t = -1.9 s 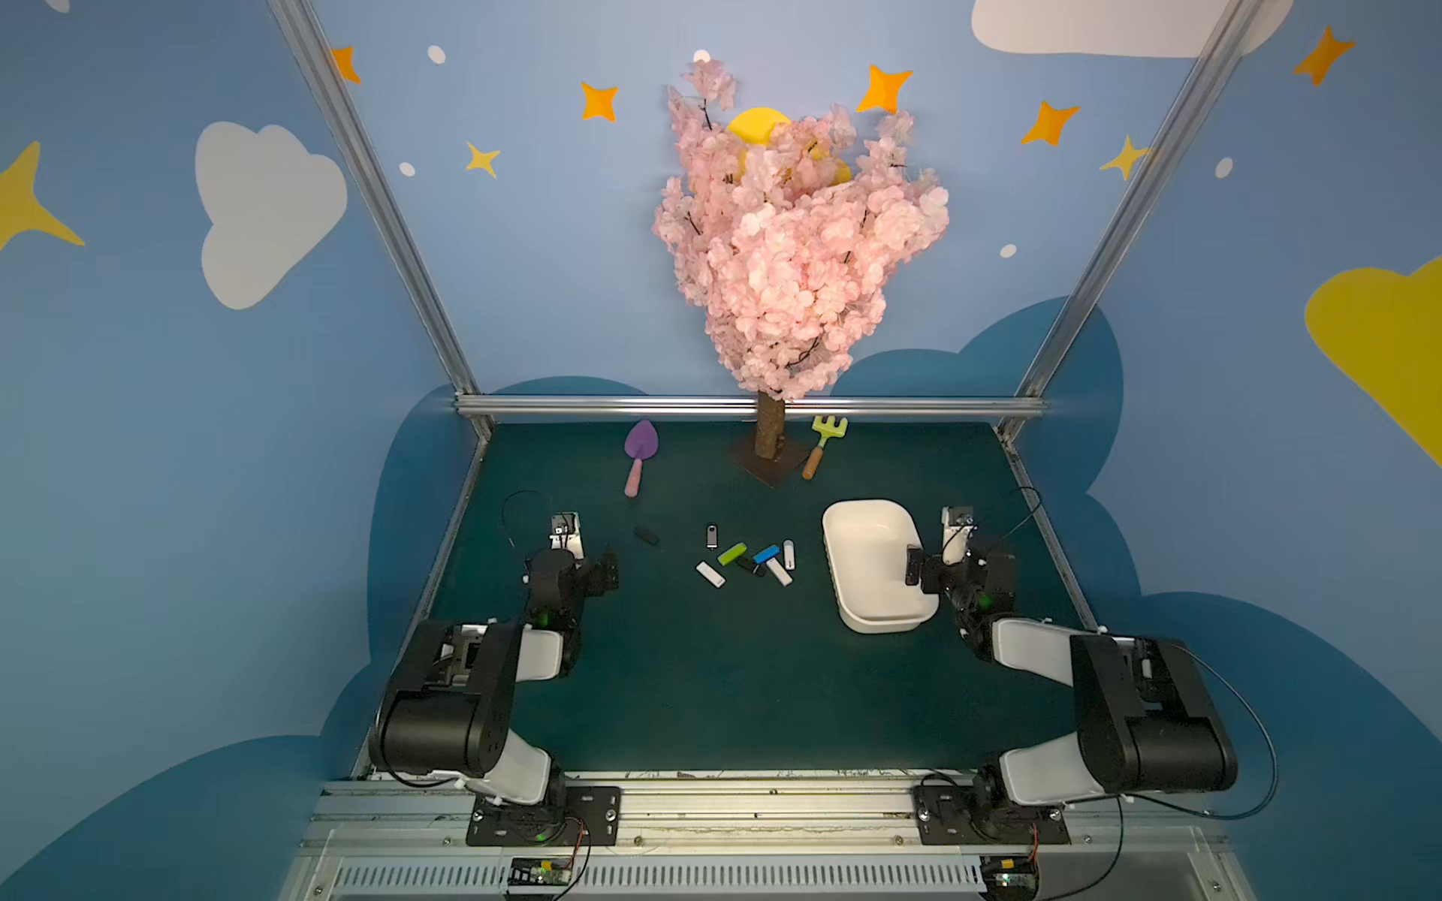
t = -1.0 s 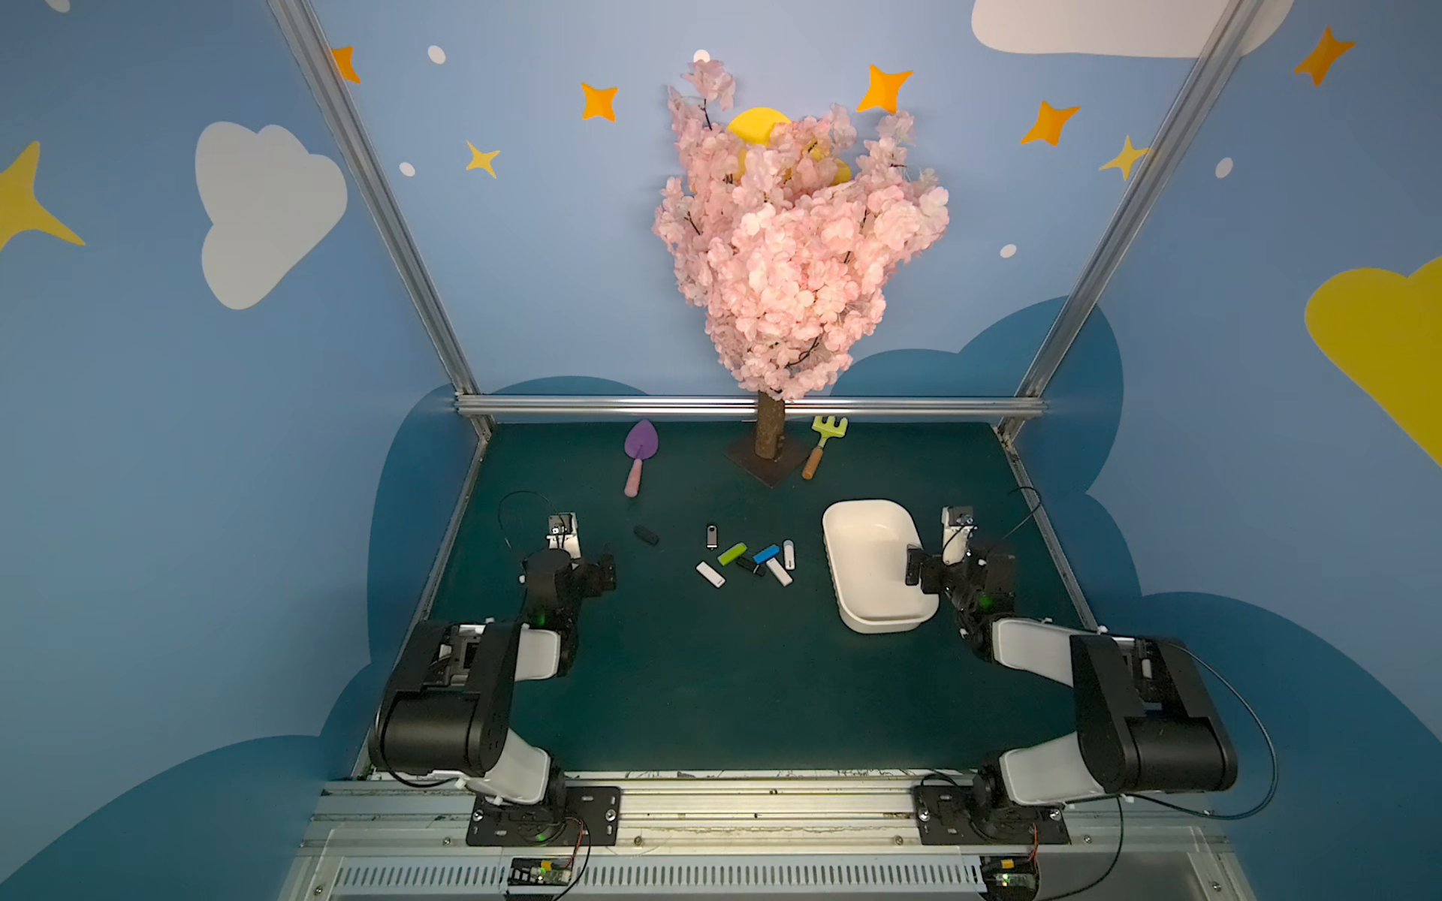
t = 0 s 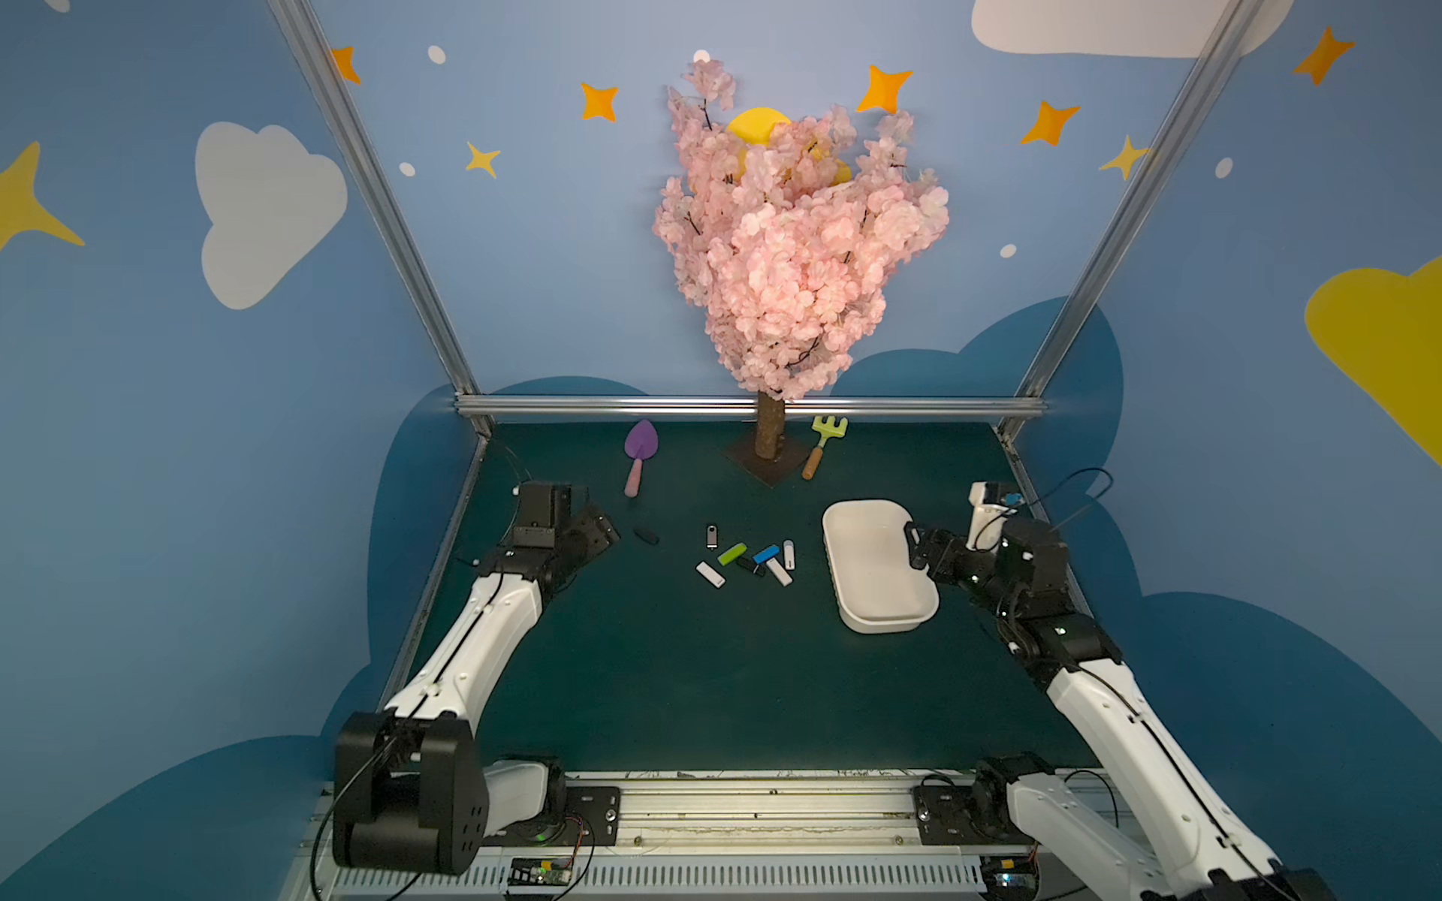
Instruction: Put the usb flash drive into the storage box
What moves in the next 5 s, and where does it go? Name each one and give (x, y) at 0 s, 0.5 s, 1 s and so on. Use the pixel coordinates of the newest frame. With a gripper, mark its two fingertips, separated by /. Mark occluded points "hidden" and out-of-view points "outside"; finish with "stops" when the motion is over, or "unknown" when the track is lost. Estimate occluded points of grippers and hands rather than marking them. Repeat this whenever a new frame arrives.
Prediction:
black usb flash drive: (647, 536) (647, 536) (647, 536) (647, 536) (647, 536) (647, 536) (648, 535) (661, 526) hidden hidden (872, 595)
left gripper: (523, 487)/(556, 484) (606, 489)/(636, 488) (628, 503)/(656, 500) (633, 521)/(660, 514) (635, 535)/(658, 526) (638, 537)/(655, 528) (641, 537)/(653, 528) (653, 527)/(666, 518) (717, 517)/(731, 510) (822, 530)/(835, 528) (846, 539)/(869, 541)
right gripper: (976, 484)/(1007, 484) (882, 518)/(912, 512) (870, 526)/(897, 519) (855, 526)/(881, 519) (839, 525)/(866, 518) (840, 525)/(867, 518) (840, 525)/(868, 518) (862, 518)/(889, 513) (923, 523)/(951, 522) (976, 538)/(1007, 542) (980, 541)/(1012, 545)

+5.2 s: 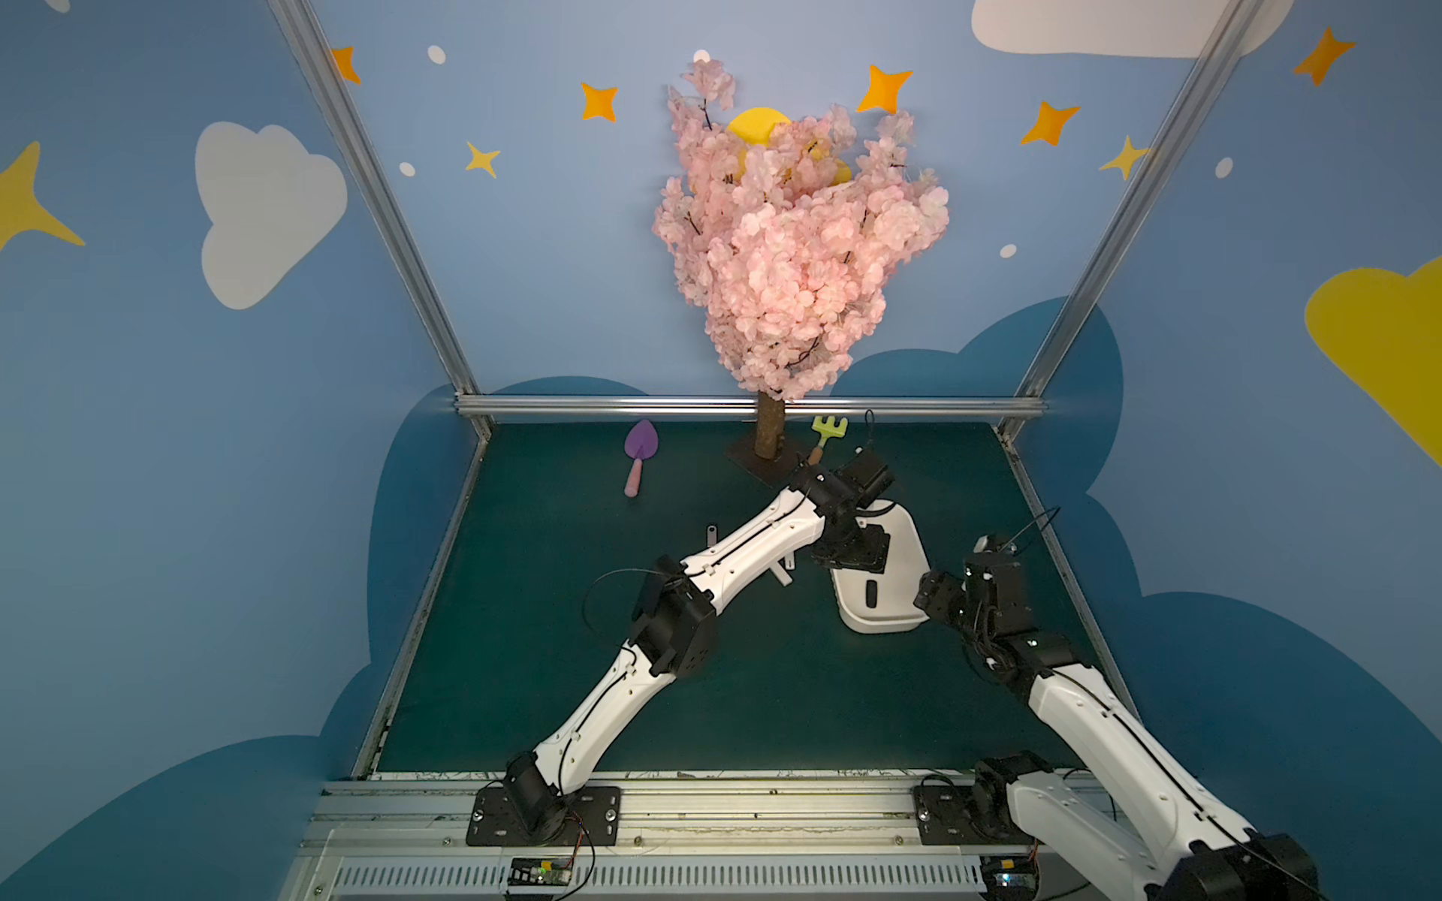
left gripper: (849, 541)/(876, 545) (631, 500)/(658, 502) (556, 502)/(590, 507) (533, 534)/(567, 534) (537, 533)/(571, 533) (541, 532)/(574, 532) stops
right gripper: (980, 541)/(1012, 545) (928, 529)/(960, 529) (728, 505)/(750, 491) (691, 555)/(712, 539) (697, 572)/(717, 557) (701, 579)/(716, 566) (705, 574)/(717, 563) (714, 556)/(725, 545) (804, 547)/(816, 539) (866, 543)/(883, 536) (857, 544)/(882, 535)

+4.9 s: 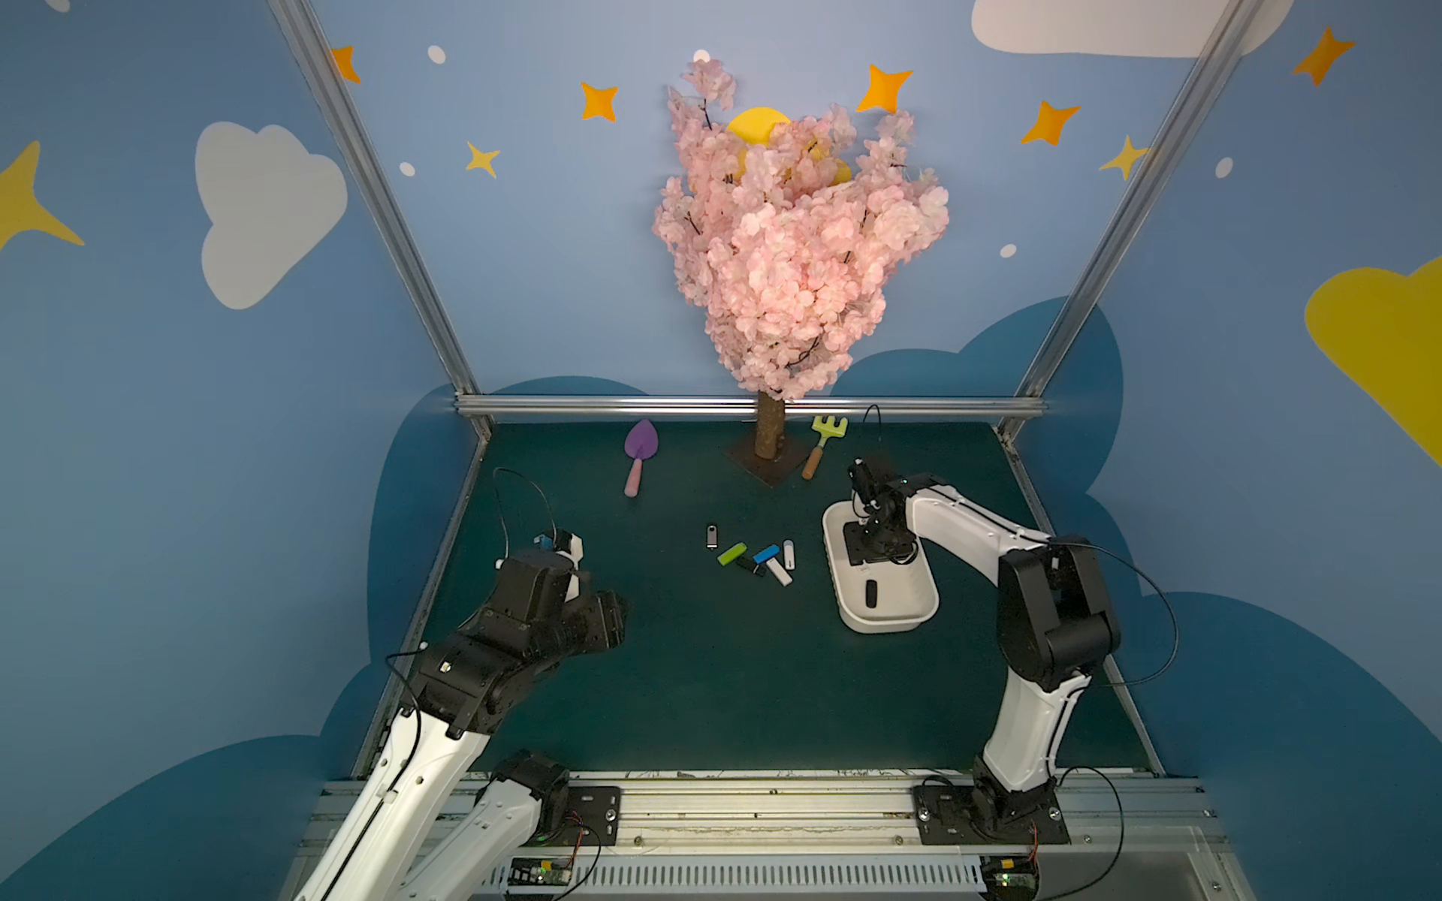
black and silver usb flash drive: (712, 536) (712, 536) hidden (712, 536) (712, 536) (712, 536) (712, 536) (781, 524) (845, 550) (861, 579) (861, 579)
left gripper: (543, 536)/(577, 536) (577, 527)/(609, 529) (679, 504)/(707, 506) (697, 516)/(724, 516) (700, 530)/(725, 530) (705, 534)/(719, 534) (705, 532)/(719, 532) (776, 519)/(790, 520) (836, 532)/(853, 536) (840, 534)/(868, 541) (766, 484)/(793, 491)
right gripper: (856, 550)/(881, 541) (858, 521)/(885, 514) (873, 510)/(902, 505) (874, 509)/(904, 505) (874, 509)/(904, 505) (874, 509)/(904, 505) (876, 509)/(905, 505) (926, 510)/(956, 512) (956, 518)/(986, 523) (953, 518)/(982, 523) (906, 511)/(935, 511)

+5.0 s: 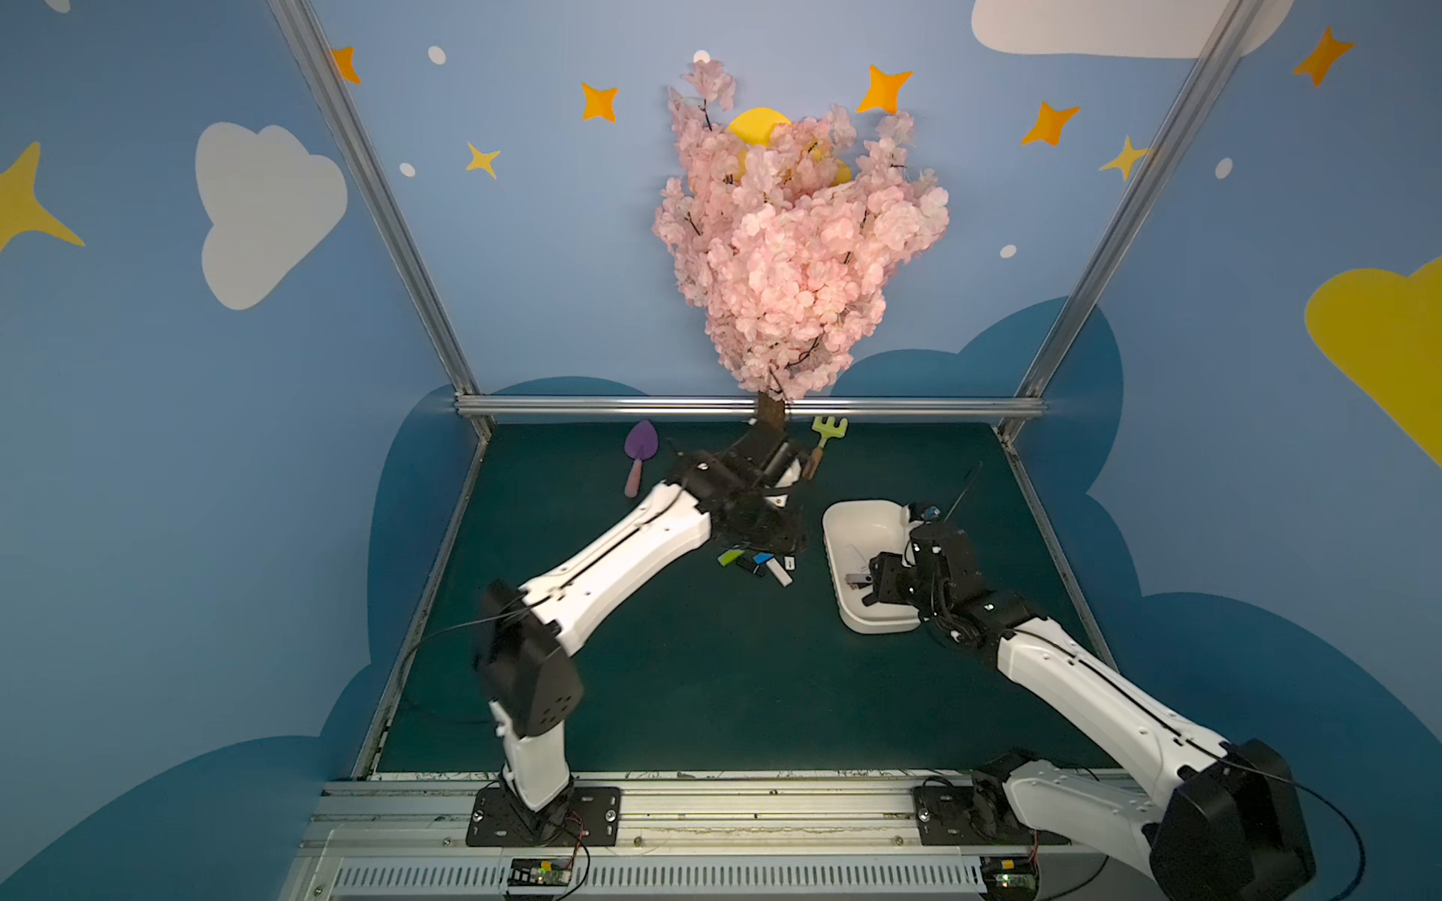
left gripper: (766, 484)/(793, 491) (572, 516)/(606, 523) (541, 545)/(572, 547) (541, 543)/(572, 545) (541, 543)/(572, 545) (541, 543)/(572, 545) (542, 542)/(574, 544) (553, 538)/(584, 540) (588, 534)/(619, 538) (695, 531)/(722, 539) (721, 529)/(743, 541)
right gripper: (906, 511)/(935, 511) (782, 489)/(807, 480) (768, 554)/(791, 541) (768, 571)/(791, 558) (773, 574)/(786, 565) (776, 572)/(787, 563) (804, 561)/(816, 552) (870, 554)/(884, 545) (861, 547)/(886, 538) (864, 526)/(891, 520) (872, 518)/(899, 514)

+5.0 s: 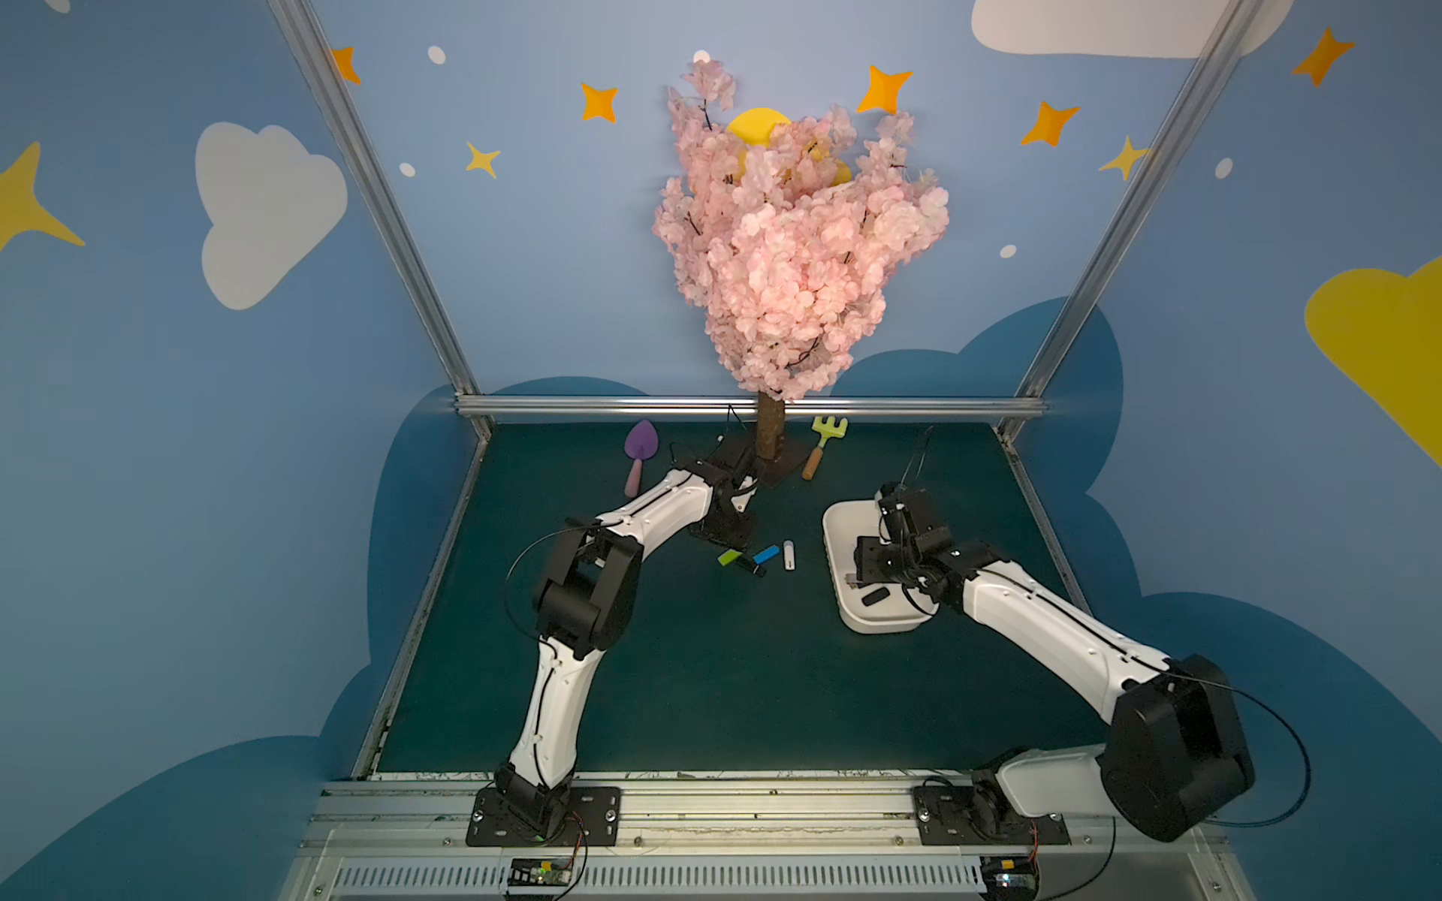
green usb flash drive: (732, 554) (732, 554) (728, 554) (725, 554) (725, 554) hidden hidden (861, 595) stops
left gripper: (721, 529)/(743, 541) (721, 539)/(742, 552) (723, 545)/(737, 552) (723, 547)/(737, 554) (727, 544)/(740, 550) (739, 530)/(753, 536) (801, 529)/(814, 536) (841, 536)/(862, 546) (755, 513)/(783, 523) (600, 508)/(632, 514) (556, 546)/(587, 550)
right gripper: (872, 518)/(899, 514) (870, 521)/(897, 517) (870, 523)/(897, 518) (870, 522)/(897, 517) (879, 517)/(907, 513) (914, 504)/(943, 503) (964, 514)/(994, 520) (978, 519)/(1009, 526) (921, 504)/(952, 507) (822, 499)/(849, 494) (780, 537)/(804, 531)

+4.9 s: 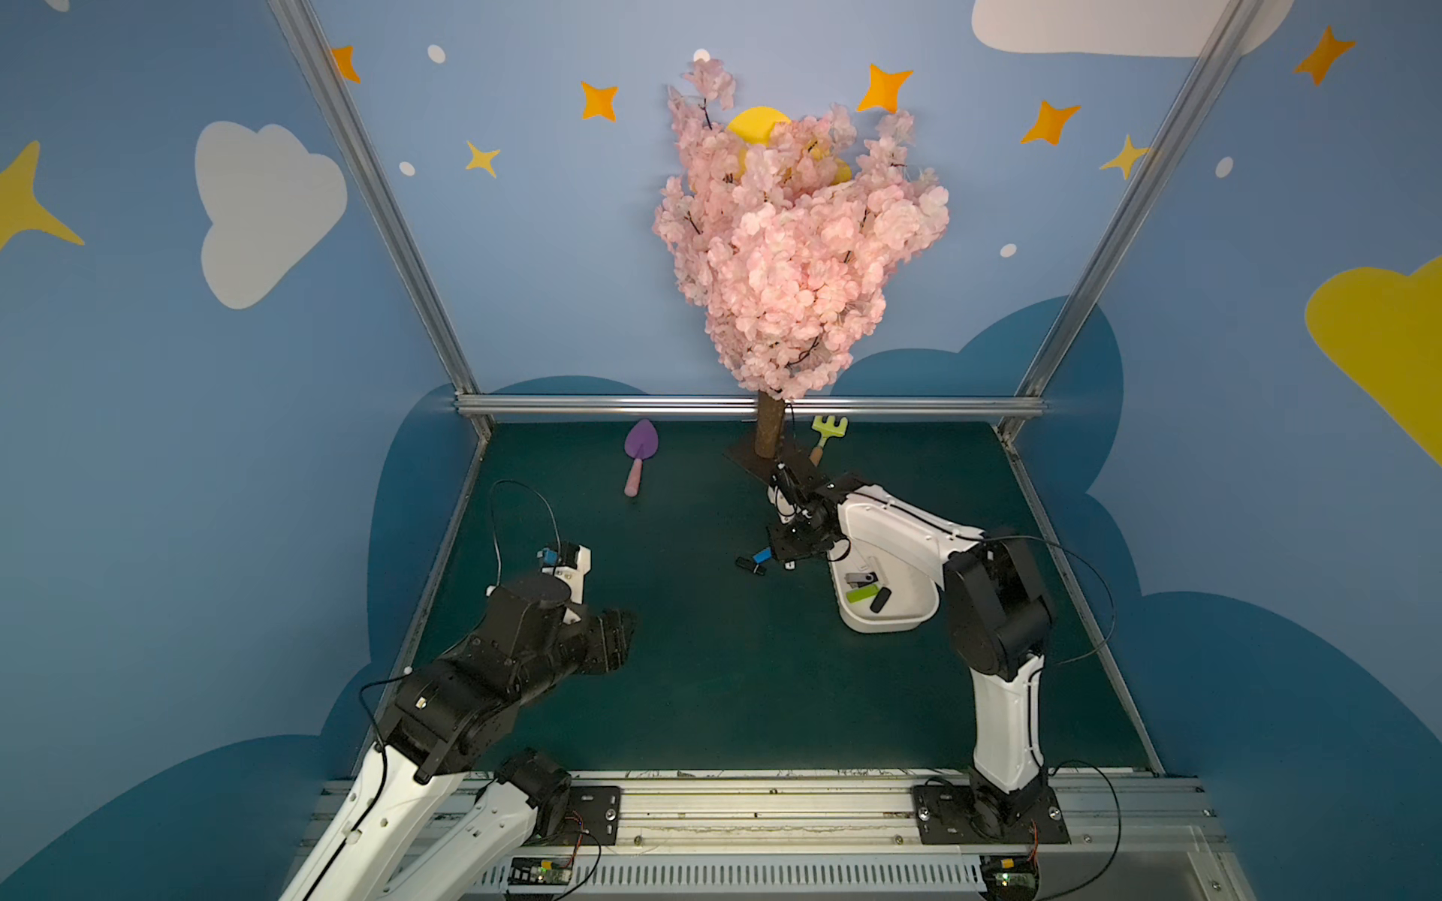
white usb flash drive: (789, 554) (789, 554) (791, 554) (793, 554) hidden hidden hidden (870, 561) stops
left gripper: (556, 545)/(588, 550) (552, 547)/(584, 552) (552, 547)/(584, 552) (556, 545)/(587, 550) (551, 547)/(583, 551) (550, 547)/(583, 552) (552, 547)/(586, 552) (560, 546)/(594, 550) (651, 523)/(682, 529) (755, 525)/(779, 536) (759, 541)/(782, 552)
right gripper: (780, 534)/(804, 527) (780, 552)/(802, 547) (784, 554)/(800, 552) (784, 554)/(800, 552) (791, 536)/(805, 534) (849, 526)/(862, 524) (863, 539)/(882, 537) (865, 542)/(890, 540) (903, 502)/(933, 502) (930, 500)/(960, 502) (928, 500)/(958, 502)

